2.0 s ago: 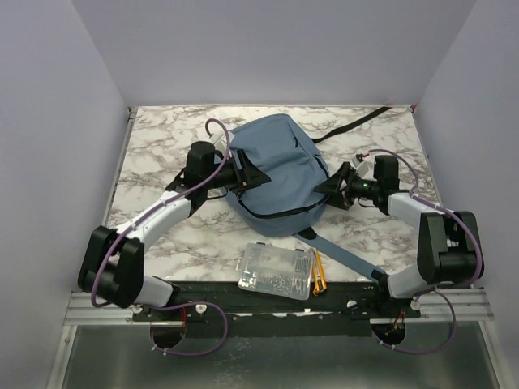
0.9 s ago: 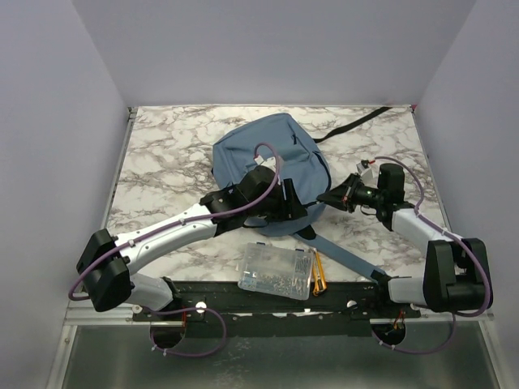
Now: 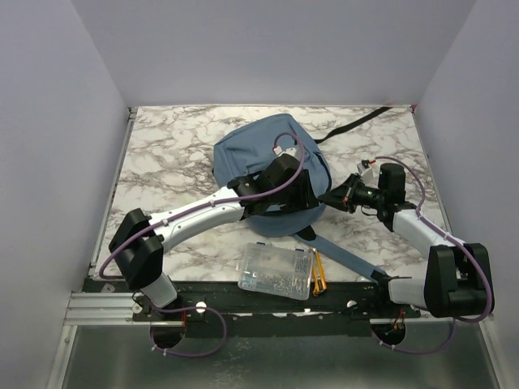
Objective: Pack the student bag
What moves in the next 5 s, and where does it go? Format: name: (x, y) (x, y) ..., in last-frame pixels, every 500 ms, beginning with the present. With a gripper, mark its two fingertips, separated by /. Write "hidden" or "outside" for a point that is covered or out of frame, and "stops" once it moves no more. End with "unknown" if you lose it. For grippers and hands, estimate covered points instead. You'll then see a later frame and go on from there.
robot's left gripper: (304, 205)/(316, 203) (301, 204)/(317, 204) (312, 204)/(319, 204) (306, 207)/(306, 207) (238, 207)/(238, 207) (269, 213)/(279, 214) (300, 207)/(314, 210) (308, 208)/(319, 209) (313, 212)/(315, 212) (306, 210)/(306, 210) (259, 208)/(259, 208)
robot's right gripper: (319, 199)/(319, 199) (319, 199)/(319, 199) (319, 198)/(319, 198) (320, 199)/(320, 199) (330, 193)/(330, 193) (333, 186)/(344, 195) (327, 197)/(334, 209) (327, 197)/(330, 203) (325, 197)/(328, 203) (324, 202)/(324, 202) (342, 202)/(342, 202)

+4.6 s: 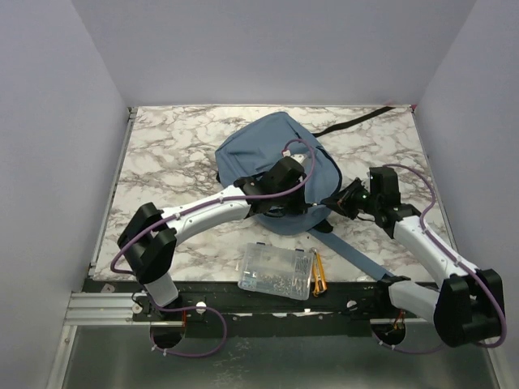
blue backpack: (281, 172) (285, 173) (288, 174) (287, 175) (286, 175) (286, 177) stops
robot's left gripper: (304, 209)/(304, 209) (254, 208)/(254, 208) (289, 205)/(298, 207) (312, 192)/(329, 196) (314, 202)/(322, 204) (318, 214)/(318, 214) (322, 233)/(322, 233) (301, 229)/(301, 229) (286, 229)/(293, 231) (274, 223)/(289, 221) (265, 229)/(282, 215)
robot's right gripper: (326, 202)/(326, 202) (344, 201)/(344, 201) (337, 197)/(337, 197) (333, 199)/(333, 199) (332, 199)/(332, 199) (327, 199)/(340, 207) (327, 211)/(335, 221) (332, 221)/(332, 221) (332, 212)/(336, 214) (309, 199)/(326, 199) (302, 214)/(315, 211)

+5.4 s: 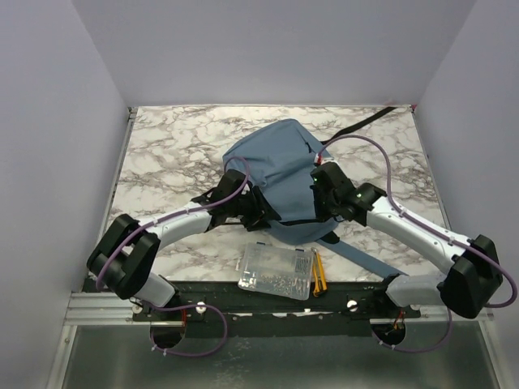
robot's left gripper: (271, 224)/(279, 217) (267, 213)/(267, 213) (260, 211)/(272, 212) (296, 205)/(310, 214) (310, 211)/(323, 214) (311, 215)/(326, 215) (313, 212)/(330, 212) (316, 214)/(326, 215) (319, 214)/(326, 214) (325, 213)/(325, 213) (324, 218)/(324, 218)
robot's right gripper: (318, 210)/(318, 210) (345, 197)/(345, 197) (328, 196)/(328, 196) (314, 208)/(317, 208) (327, 191)/(344, 197) (339, 189)/(357, 199) (339, 193)/(356, 202) (338, 194)/(355, 203) (333, 196)/(350, 206) (332, 196)/(349, 206) (329, 209)/(330, 209)

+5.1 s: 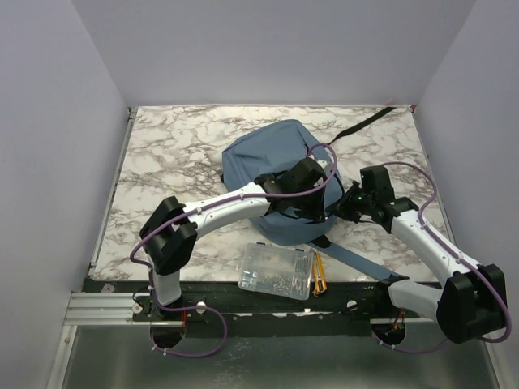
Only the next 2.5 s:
robot's left gripper: (323, 219)/(323, 219) (254, 214)/(254, 214) (256, 206)/(256, 206) (277, 222)/(277, 222) (271, 220)/(271, 220) (247, 193)/(248, 193)
robot's right gripper: (329, 209)/(329, 209) (333, 208)/(333, 208) (328, 188)/(344, 196) (293, 216)/(308, 235) (306, 225)/(306, 225) (315, 221)/(315, 221)

